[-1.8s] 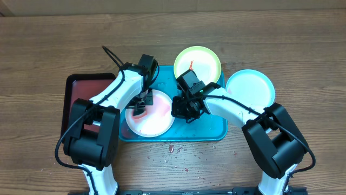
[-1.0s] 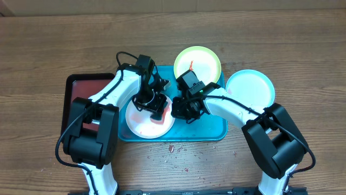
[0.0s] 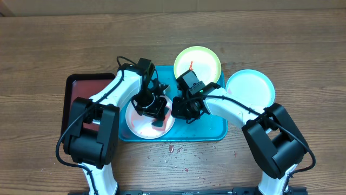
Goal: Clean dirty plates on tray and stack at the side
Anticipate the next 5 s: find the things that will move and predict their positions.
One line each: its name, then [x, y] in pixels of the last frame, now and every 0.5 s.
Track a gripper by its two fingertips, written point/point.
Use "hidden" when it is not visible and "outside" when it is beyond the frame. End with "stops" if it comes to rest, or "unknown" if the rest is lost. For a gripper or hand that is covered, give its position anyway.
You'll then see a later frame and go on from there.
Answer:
white plate: [150, 115] [149, 115] [150, 114] [151, 114] [151, 114] [151, 113] [152, 115] [166, 108] [175, 97] [182, 86] [185, 78]
pink and dark green sponge: [159, 122] [131, 120] [146, 117] [151, 116] [153, 118] [152, 116] [138, 97] [140, 90] stops
robot's left gripper: [163, 117]/[163, 117] [127, 116]/[127, 116] [157, 113]/[157, 113] [139, 110]/[140, 110] [167, 119]/[167, 119] [151, 109]/[151, 109] [132, 91]/[132, 91] [139, 83]/[139, 83] stops
robot's right gripper: [176, 116]/[176, 116] [175, 116]/[175, 116] [176, 116]/[176, 116] [175, 116]/[175, 116] [176, 116]/[176, 116] [176, 115]/[176, 115] [177, 117]/[177, 117] [192, 110]/[192, 110] [217, 101]/[217, 101] [218, 92]/[218, 92] [215, 88]/[215, 88]

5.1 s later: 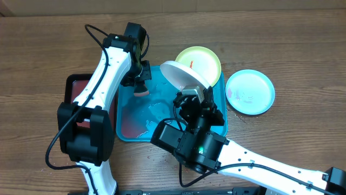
white plate: [185, 77] [184, 76] [197, 87] [248, 79] [257, 90] [250, 92] stops
yellow plate: [197, 69] [197, 69] [197, 69] [197, 69] [197, 69] [197, 69] [190, 77] [183, 86] [176, 95] stops
robot's right gripper: [215, 88]/[215, 88] [215, 88]/[215, 88] [226, 93]/[226, 93] [278, 92]/[278, 92] [277, 106]/[277, 106] [259, 92]/[268, 100] [220, 82]/[225, 86] [210, 88]/[213, 90] [192, 111]/[197, 113] [194, 93]/[205, 92] [195, 85]/[203, 83]

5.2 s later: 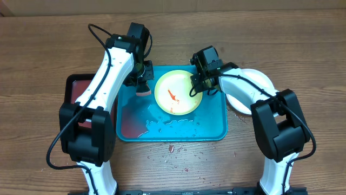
yellow plate: [178, 93] [169, 96] [159, 99] [157, 99] [157, 99] [157, 99] [157, 99] [157, 100] [156, 101] stops
pink and dark green sponge: [143, 90] [144, 88] [146, 93] [151, 101] [151, 107] [147, 109] [156, 104] [149, 102] [141, 104] [141, 106] [141, 107]
robot's left gripper: [142, 82]/[142, 82] [143, 80]/[143, 80] [146, 82]/[146, 82] [148, 97]/[148, 97] [162, 101]/[162, 101] [140, 102]/[140, 102] [169, 102]/[169, 102] [143, 90]/[143, 90] [150, 108]/[150, 108] [151, 94]/[151, 94] [141, 104]/[141, 104]
robot's right gripper: [199, 84]/[199, 84] [196, 99]/[196, 99] [183, 103]/[183, 103] [182, 103]/[182, 103] stops

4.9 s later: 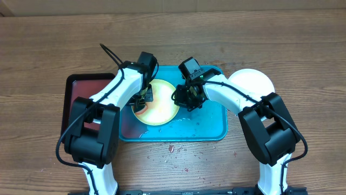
yellow plate: [155, 102] [156, 102] [156, 101] [156, 101] [155, 99] [156, 98] [157, 101] [156, 107] [156, 111] [156, 107] [156, 102]
pink and dark green sponge: [140, 108] [142, 106] [145, 105] [158, 110] [158, 110] [149, 97] [150, 105] [150, 112] [150, 117] [152, 102] [155, 83]
robot's left gripper: [136, 102]/[136, 102] [159, 98]/[159, 98] [140, 97]/[140, 97] [166, 106]/[166, 106] [159, 103]/[159, 103] [139, 91]/[139, 91] [154, 100]/[154, 100] [152, 108]/[152, 108] [153, 111]/[153, 111] [153, 117]/[153, 117] [157, 93]/[157, 93]

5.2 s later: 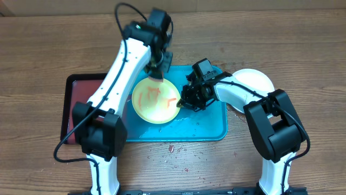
yellow plate: [156, 100] [172, 98] [189, 93] [192, 83] [194, 73] [196, 71] [217, 66] [235, 74] [251, 86] [250, 88] [249, 91]
pink and dark green sponge: [156, 75] [146, 74] [143, 80] [143, 81] [143, 82] [143, 82] [138, 84] [120, 88] [99, 91] [95, 97] [90, 103]
robot's left gripper: [158, 67]/[158, 67] [144, 64]/[144, 64] [145, 72]/[145, 72] [145, 74]/[145, 74] [145, 74]/[145, 74] [145, 74]/[145, 74] [140, 77]/[140, 77] [110, 70]/[110, 70] [97, 83]/[97, 83] [97, 87]/[98, 87] [85, 93]/[85, 92]
robot's right gripper: [179, 106]/[179, 106] [203, 95]/[203, 95] [219, 93]/[219, 93] [223, 81]/[223, 81] [219, 80]/[219, 80] [223, 79]/[223, 79] [243, 83]/[243, 83] [299, 91]/[299, 91] [273, 102]/[273, 102] [261, 105]/[274, 115] [248, 93]/[267, 103]

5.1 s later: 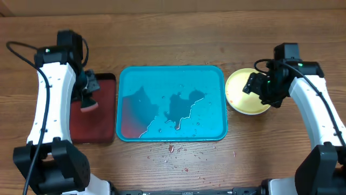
pink and dark green sponge: [89, 105] [88, 114] [89, 111] [88, 108] stops
robot's left gripper: [85, 98]/[86, 98] [82, 107]/[82, 107] [80, 110]/[94, 105] [61, 58]/[92, 51] [60, 56]/[91, 49] [60, 56]/[91, 49] [60, 56]/[91, 49] [60, 56]/[91, 49] [60, 56]/[91, 49] [60, 56]/[91, 49] [59, 51]/[92, 45]
robot's right gripper: [244, 93]/[264, 102] [237, 93]/[257, 101] [237, 93]/[256, 101] [246, 74]/[276, 82] [270, 85]/[306, 91] [273, 66]/[311, 72] [259, 73]/[291, 73] [242, 107]/[269, 103] [239, 113]/[265, 109] stops

